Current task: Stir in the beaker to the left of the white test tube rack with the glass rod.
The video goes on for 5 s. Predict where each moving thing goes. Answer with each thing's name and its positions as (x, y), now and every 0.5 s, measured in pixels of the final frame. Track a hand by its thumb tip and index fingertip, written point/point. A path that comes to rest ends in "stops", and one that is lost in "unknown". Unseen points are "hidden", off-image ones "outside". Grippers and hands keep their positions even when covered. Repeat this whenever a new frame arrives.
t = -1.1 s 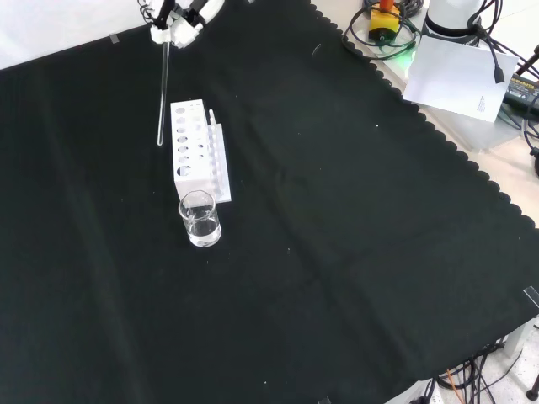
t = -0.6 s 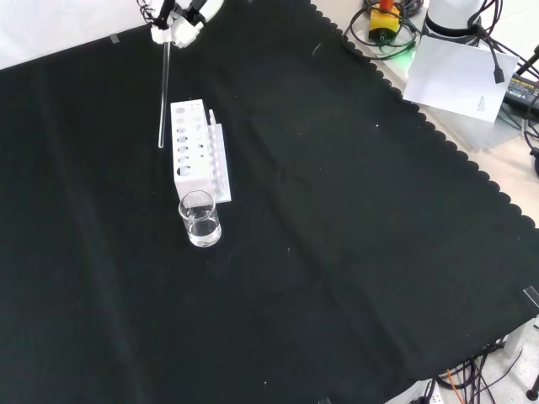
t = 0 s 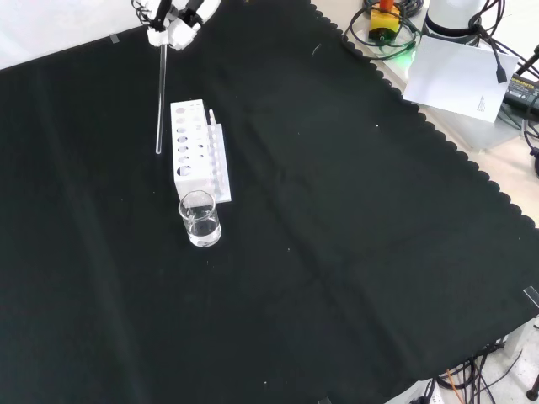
glass rod: (161, 93) (170, 116) (180, 138) (187, 156) (191, 167) (195, 178) (198, 190) (190, 181) (203, 175) (207, 184) (193, 187)
white robot hand: (171, 41)/(160, 40) (179, 64)/(168, 64) (187, 86)/(176, 87) (193, 105)/(182, 107) (197, 120)/(186, 123) (200, 134)/(189, 139) (203, 147)/(192, 153) (196, 139)/(185, 145) (210, 132)/(199, 137) (215, 142)/(204, 148) (198, 144)/(187, 150)

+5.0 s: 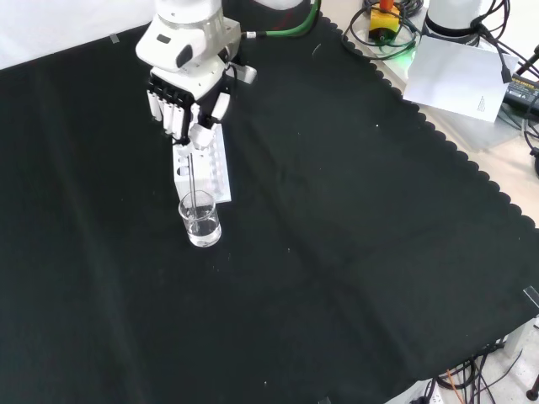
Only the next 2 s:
glass rod: (193, 187) (193, 172) (204, 180) (194, 181) (184, 176)
white robot hand: (198, 144)/(187, 150) (198, 128)/(186, 134) (211, 136)/(200, 142) (200, 138)/(188, 144) (187, 133)/(175, 139)

